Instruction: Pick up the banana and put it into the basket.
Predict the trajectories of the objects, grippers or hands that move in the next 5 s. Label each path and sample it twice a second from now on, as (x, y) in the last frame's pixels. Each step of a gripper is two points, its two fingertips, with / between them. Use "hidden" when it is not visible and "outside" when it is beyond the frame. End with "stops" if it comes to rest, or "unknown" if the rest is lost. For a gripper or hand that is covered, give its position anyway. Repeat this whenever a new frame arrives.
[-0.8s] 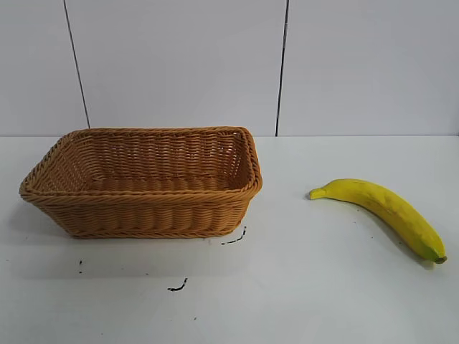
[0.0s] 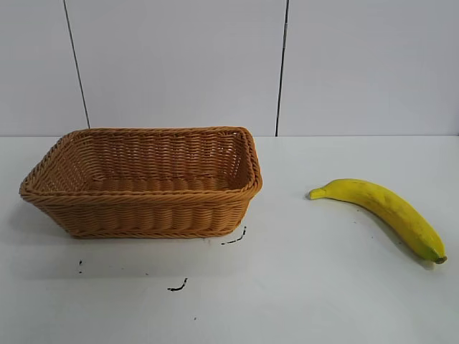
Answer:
yellow banana: (387, 209) (387, 209) (387, 209) (387, 209) (387, 209) (387, 209) (387, 186) (390, 143) (362, 73) (216, 58) (150, 124)
black robot gripper: outside outside outside (398, 160)/(452, 145) (374, 190)/(427, 175) (357, 220)/(408, 205) (368, 197)/(407, 183) (379, 153)/(408, 139) (353, 85)/(381, 72) (212, 71)/(233, 57) (147, 135)/(164, 122)

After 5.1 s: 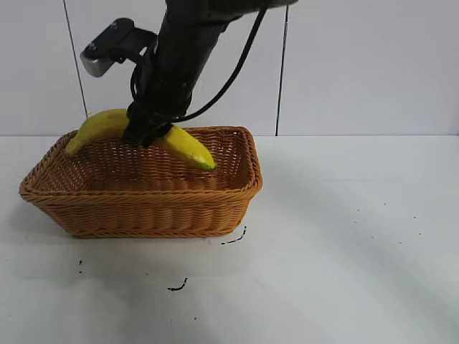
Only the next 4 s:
yellow banana: (142, 135) (145, 160) (155, 178) stops
black robot gripper: (138, 146)/(155, 134) (134, 171)/(156, 159) (133, 130)/(185, 108) (232, 81)/(296, 75) (361, 80)/(427, 81) (368, 74)/(437, 79) outside outside outside

